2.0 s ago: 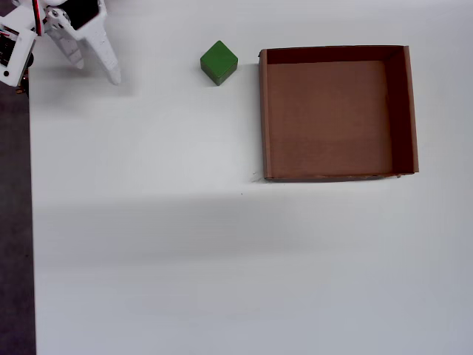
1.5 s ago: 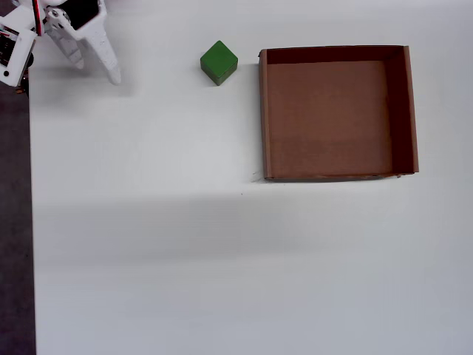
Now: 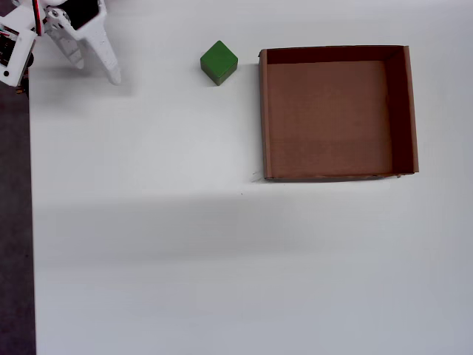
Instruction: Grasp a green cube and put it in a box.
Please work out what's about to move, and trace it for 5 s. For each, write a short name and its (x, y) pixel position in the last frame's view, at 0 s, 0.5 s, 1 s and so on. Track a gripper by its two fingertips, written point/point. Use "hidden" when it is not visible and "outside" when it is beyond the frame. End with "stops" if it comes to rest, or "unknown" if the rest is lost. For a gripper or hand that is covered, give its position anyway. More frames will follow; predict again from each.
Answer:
gripper: (81, 56)/(95, 73) (89, 68)/(104, 82) (111, 95)/(132, 102) (151, 80)/(178, 80) (174, 73)/(200, 67) (188, 79)/(213, 70) (195, 83)/(219, 73) (200, 80)/(223, 69) (206, 82)/(229, 71) (212, 85)/(229, 77) (214, 85)/(223, 81)

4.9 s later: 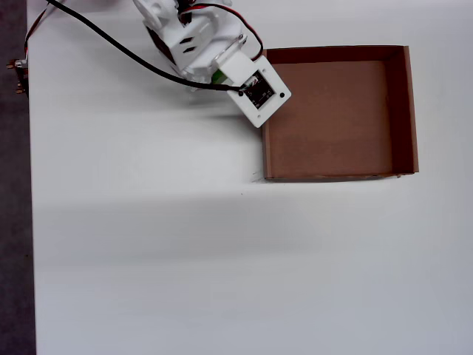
green cube: (219, 63) (222, 61) (225, 54) (249, 52) (276, 55) (292, 67) (297, 72) (302, 77) (306, 83) (309, 88) (309, 88)
gripper: (213, 86)/(224, 80) (215, 86)/(222, 82) (211, 75)/(219, 71) (237, 62)/(245, 56) (271, 76)/(280, 70) (288, 87)/(297, 81) (295, 92)/(303, 86) (308, 96)/(316, 90) (307, 102)/(315, 96) (310, 110)/(317, 104) (314, 107)/(321, 101)

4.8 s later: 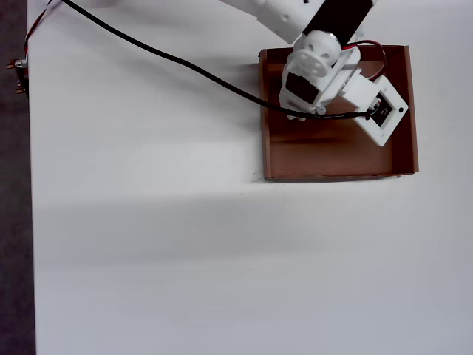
gripper: (312, 108)/(319, 102) (314, 106)/(326, 97) (241, 102)/(256, 96) (175, 144)/(192, 142) (83, 69)/(96, 76) (78, 59)/(88, 67) (82, 57)/(91, 65) stops

